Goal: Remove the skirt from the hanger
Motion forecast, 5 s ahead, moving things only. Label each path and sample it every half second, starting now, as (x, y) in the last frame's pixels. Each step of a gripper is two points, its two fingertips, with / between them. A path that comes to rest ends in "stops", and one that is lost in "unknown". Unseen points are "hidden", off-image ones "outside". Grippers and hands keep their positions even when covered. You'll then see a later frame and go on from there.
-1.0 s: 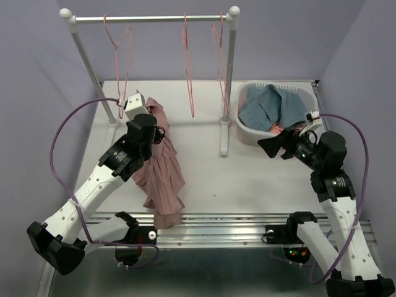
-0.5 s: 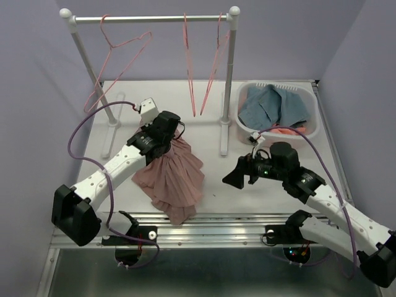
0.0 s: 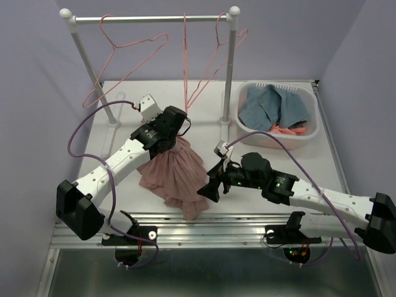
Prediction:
dusty pink pleated skirt: (174, 173) (176, 173) (179, 169) (181, 170) (184, 162) (186, 149) (244, 127) (285, 97) (272, 91) (270, 100) (272, 103)
pink wire hanger: hidden hidden hidden (165, 144) (161, 147) (162, 170) (161, 174) (159, 172) (159, 167) (160, 160) (161, 158)
pink wire hanger: (122, 61) (118, 63) (120, 64) (113, 63) (121, 62) (121, 63) (115, 63) (119, 65) (124, 64) (121, 62) (122, 66)
robot's left gripper: (165, 128)/(165, 128) (163, 127)/(163, 127) (154, 126)/(154, 126) (143, 129)/(143, 129) (150, 127)/(150, 127) (159, 159)/(159, 159) (154, 162)/(154, 162) (150, 159)/(150, 159) (149, 154)/(149, 154) (154, 144)/(154, 144) (155, 144)/(155, 144)
robot's right gripper: (197, 192)/(206, 174) (190, 178)/(190, 178) (211, 184)/(211, 184) (224, 199)/(224, 199) (220, 187)/(220, 187) (217, 154)/(217, 154) (252, 74)/(252, 74) outside (293, 66)/(293, 66) (283, 125)/(283, 125) (279, 107)/(299, 116)

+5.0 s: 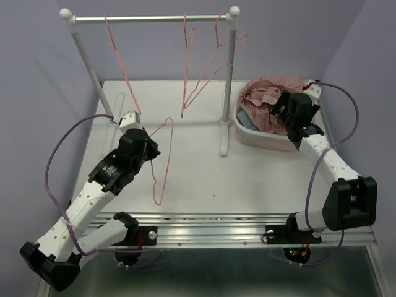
pink wire hanger: (161, 158) (163, 147) (164, 129) (162, 130) (163, 152) (166, 141) (162, 95) (156, 63) (152, 59) (149, 66) (153, 63)
pink wire hanger: (122, 66) (123, 66) (126, 62) (124, 61) (116, 63) (113, 65) (111, 64) (111, 62) (109, 61) (109, 65) (113, 66)
robot's left gripper: (155, 144)/(155, 144) (158, 131)/(158, 131) (160, 105)/(160, 105) (157, 114)/(157, 114) (158, 143)/(158, 143) (159, 125)/(159, 125) (159, 71)/(159, 71) (147, 37)/(147, 37) (147, 36)/(147, 36) (141, 49)/(161, 48) (127, 90)/(151, 84)
robot's right gripper: (279, 107)/(299, 116) (281, 102)/(302, 110) (281, 105)/(303, 112) (283, 107)/(304, 114) (281, 111)/(302, 118) (279, 114)/(300, 120) (279, 114)/(300, 121) (280, 114)/(301, 121) (282, 114)/(303, 121) (282, 116)/(303, 123) (282, 124)/(303, 132)

